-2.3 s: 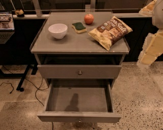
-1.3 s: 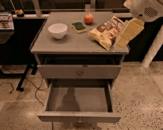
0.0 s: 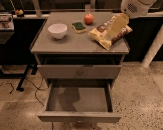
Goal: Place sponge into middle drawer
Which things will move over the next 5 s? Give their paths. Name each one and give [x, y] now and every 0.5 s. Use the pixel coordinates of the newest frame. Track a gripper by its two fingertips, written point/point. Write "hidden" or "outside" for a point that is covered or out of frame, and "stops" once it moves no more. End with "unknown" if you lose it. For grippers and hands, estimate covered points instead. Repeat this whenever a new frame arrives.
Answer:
green and yellow sponge: [79, 27] [79, 27] [79, 27] [79, 27] [79, 27] [79, 27] [79, 27] [79, 27] [79, 29] [80, 33] [80, 35]
robot gripper: [107, 39]/[123, 10] [98, 35]/[112, 10] [88, 30]/[101, 11] [81, 28]/[93, 11] [83, 28]/[96, 12] [85, 26]/[99, 13] [84, 26]/[98, 14] [82, 27]/[96, 16] [80, 29]/[94, 19] [78, 30]/[92, 20] [78, 30]/[92, 20]

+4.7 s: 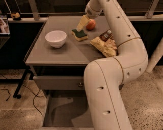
robot gripper: [78, 30]/[92, 20] [78, 31]/[92, 21] [77, 32]/[92, 24] [75, 33]/[92, 27] [73, 35]/[91, 29] [72, 38]/[90, 32] [71, 42]/[89, 37] [72, 42]/[88, 36] [74, 40]/[86, 34] [76, 39]/[84, 33] [76, 39]/[84, 33]

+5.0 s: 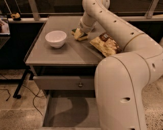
green and yellow sponge: [80, 35] [80, 35] [80, 35] [84, 35] [88, 36] [83, 35] [81, 32] [81, 28] [84, 28] [82, 28] [84, 31]
robot gripper: [76, 39]/[84, 33] [76, 39]/[84, 33] [76, 39]/[85, 33] [80, 40]/[88, 33] [84, 41]/[92, 34] [80, 40]/[88, 33] [78, 37]/[86, 30] [78, 33]/[85, 26] [81, 34]/[89, 26] [79, 34]/[87, 27] [80, 37]/[88, 29]

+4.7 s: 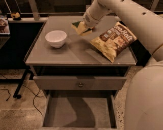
green and yellow sponge: [82, 28] [85, 32] [88, 36] [90, 40] [92, 44] [89, 46] [91, 52] [92, 59] [91, 64] [91, 68] [90, 72]
robot gripper: [79, 34]/[86, 27] [81, 38]/[89, 30] [83, 43]/[91, 34] [84, 47]/[93, 37] [85, 51]/[94, 41] [82, 53]/[92, 42] [85, 59]/[93, 47] [86, 68]/[93, 54] [86, 74]/[93, 60] [86, 78]/[92, 64] [86, 83]/[92, 68]

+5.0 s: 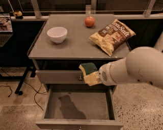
green and yellow sponge: [90, 72] [90, 75] [91, 78] [92, 82] [93, 86] [94, 88] [94, 88] [93, 92] [94, 95] [94, 98] [95, 101]
robot gripper: [86, 83]/[92, 68] [86, 85]/[92, 71] [86, 87]/[92, 74] [87, 89]/[93, 78] [88, 91]/[94, 82] [88, 93]/[95, 83] [88, 93]/[95, 84] [87, 96]/[94, 88] [87, 99]/[94, 92] [88, 101]/[95, 95] [88, 104]/[96, 98]

